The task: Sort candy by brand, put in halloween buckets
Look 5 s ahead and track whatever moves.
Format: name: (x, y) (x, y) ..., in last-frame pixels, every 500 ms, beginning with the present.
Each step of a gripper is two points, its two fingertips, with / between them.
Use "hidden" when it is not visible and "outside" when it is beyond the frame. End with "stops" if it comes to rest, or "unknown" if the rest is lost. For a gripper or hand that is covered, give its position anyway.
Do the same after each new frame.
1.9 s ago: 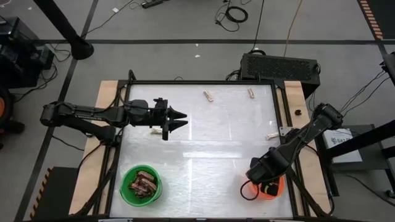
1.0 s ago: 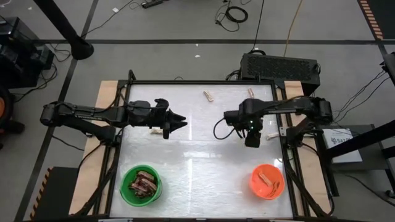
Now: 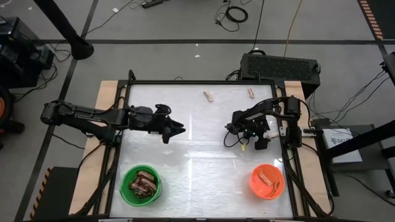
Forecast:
cream wrapped candy bar: (272, 136) (272, 136) (272, 136) hidden hidden hidden hidden (264, 186) stops
robot's left gripper: (184, 126)/(186, 130) (184, 125)/(186, 129) (184, 125)/(186, 130) (184, 125)/(185, 130) (184, 124)/(185, 131) (184, 123)/(186, 129) (181, 129)/(183, 134) (164, 122)/(166, 128) (157, 121)/(159, 126) (153, 125)/(156, 129) (154, 125)/(157, 130)
robot's right gripper: (271, 141)/(271, 130) (267, 141)/(267, 134) (266, 136)/(266, 136) (248, 147)/(248, 147) (260, 177)/(260, 177) (269, 186)/(270, 185) (252, 182)/(254, 177) (183, 147)/(182, 141) (168, 137)/(168, 130) (161, 133)/(162, 126) (164, 133)/(165, 130)

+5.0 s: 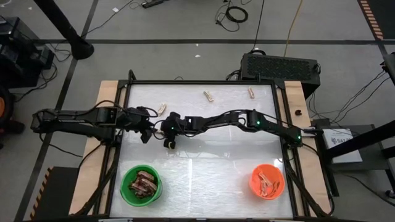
cream wrapped candy bar: (158, 131) (172, 130) hidden hidden hidden (267, 190) stops
robot's left gripper: (154, 125)/(157, 130) (157, 124)/(160, 129) (163, 120)/(165, 125) (168, 117)/(170, 122) (174, 117)/(175, 122) (175, 121)/(177, 126) (175, 130)/(176, 135) (175, 127)/(175, 132) (171, 106)/(173, 109) (168, 101)/(171, 104) (168, 103)/(170, 107)
robot's right gripper: (164, 133)/(165, 130) (179, 132)/(179, 132) (234, 152)/(234, 152) (274, 181)/(274, 181) (275, 187)/(275, 187) (276, 186)/(277, 182) (254, 172)/(257, 168) (210, 126)/(212, 122) (205, 100)/(209, 97) (207, 102)/(212, 100) (212, 104)/(212, 103)

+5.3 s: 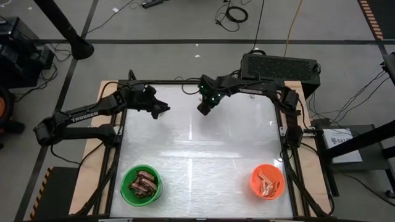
cream wrapped candy bar: (203, 101) (209, 124) hidden hidden hidden hidden (271, 183) stops
robot's left gripper: (168, 105)/(170, 108) (166, 113)/(169, 116) (168, 129)/(169, 133) (168, 134)/(170, 139) (168, 123)/(171, 129) (169, 119)/(172, 124) (169, 120)/(172, 125) (161, 126)/(165, 129) (144, 120)/(150, 122) (154, 113)/(160, 115) (160, 114)/(165, 116)
robot's right gripper: (207, 106)/(207, 106) (221, 135)/(221, 135) (234, 155)/(234, 155) (266, 175)/(266, 175) (274, 184)/(274, 184) (274, 186)/(277, 184) (237, 154)/(240, 150) (185, 122)/(186, 118) (172, 100)/(174, 97) (179, 96)/(180, 93) (187, 98)/(189, 95)

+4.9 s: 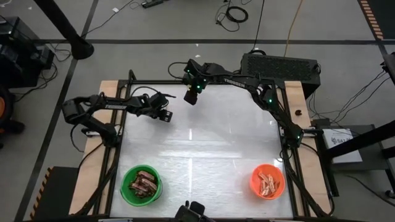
cream wrapped candy bar: hidden (167, 107) (173, 117) (177, 134) (188, 152) (209, 161) (245, 171) (260, 177) (261, 179) (259, 182) (258, 183)
robot's left gripper: (160, 114)/(166, 116) (163, 113)/(164, 113) (174, 121)/(174, 121) (170, 139)/(170, 139) (185, 159)/(185, 159) (203, 164)/(203, 164) (242, 175)/(242, 175) (261, 185)/(261, 185) (259, 189)/(259, 189) (258, 189)/(258, 189) (257, 182)/(259, 185)
robot's right gripper: (186, 98)/(188, 95) (191, 101)/(192, 98) (202, 117)/(204, 114) (203, 119)/(205, 114) (206, 129)/(209, 124) (219, 153)/(221, 146) (241, 178)/(242, 170) (260, 199)/(260, 190) (256, 194)/(256, 185) (254, 191)/(254, 182) (254, 191)/(254, 182)

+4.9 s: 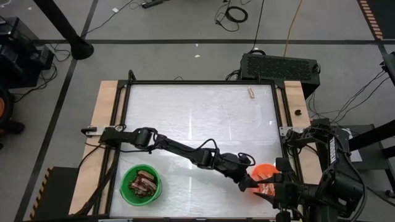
cream wrapped candy bar: (251, 93) (251, 93) hidden (251, 93) (251, 93) (251, 93) (253, 91) (253, 91) (252, 91) (236, 110) (220, 129)
robot's left gripper: (257, 184)/(259, 186) (250, 169)/(251, 172) (210, 131)/(210, 135) (203, 116)/(203, 120) (208, 107)/(208, 111) (208, 107)/(209, 111) (208, 106)/(208, 110) (207, 106)/(208, 110) (205, 108)/(205, 112) (196, 110)/(196, 115) (204, 126)/(203, 130)
robot's right gripper: (254, 191)/(254, 182) (245, 166)/(246, 158) (250, 79)/(255, 75) (242, 80)/(246, 78) (248, 86)/(252, 85) (246, 91)/(250, 90) (249, 88)/(253, 87) (250, 88)/(255, 87) (252, 89)/(252, 88) (236, 90)/(236, 90) (217, 126)/(217, 126)

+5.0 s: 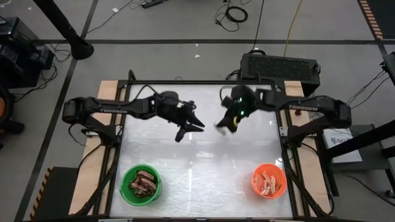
cream wrapped candy bar: (220, 129) (213, 142) (211, 142) (211, 142) (211, 140) (223, 148) (244, 162) (265, 175) (269, 179) (266, 179) (266, 179)
robot's left gripper: (204, 126)/(203, 130) (208, 136)/(207, 140) (205, 139)/(203, 143) (206, 138)/(205, 140) (206, 136)/(206, 137) (209, 133)/(209, 133) (234, 155)/(234, 155) (263, 174)/(263, 174) (264, 177)/(264, 177) (263, 173)/(263, 176) (249, 165)/(249, 167)
robot's right gripper: (217, 126)/(217, 126) (209, 141)/(209, 141) (208, 139)/(208, 139) (208, 138)/(208, 138) (208, 138)/(208, 138) (222, 144)/(223, 140) (250, 149)/(249, 144) (262, 157)/(261, 152) (259, 156)/(259, 150) (258, 152)/(258, 146) (254, 141)/(255, 136)

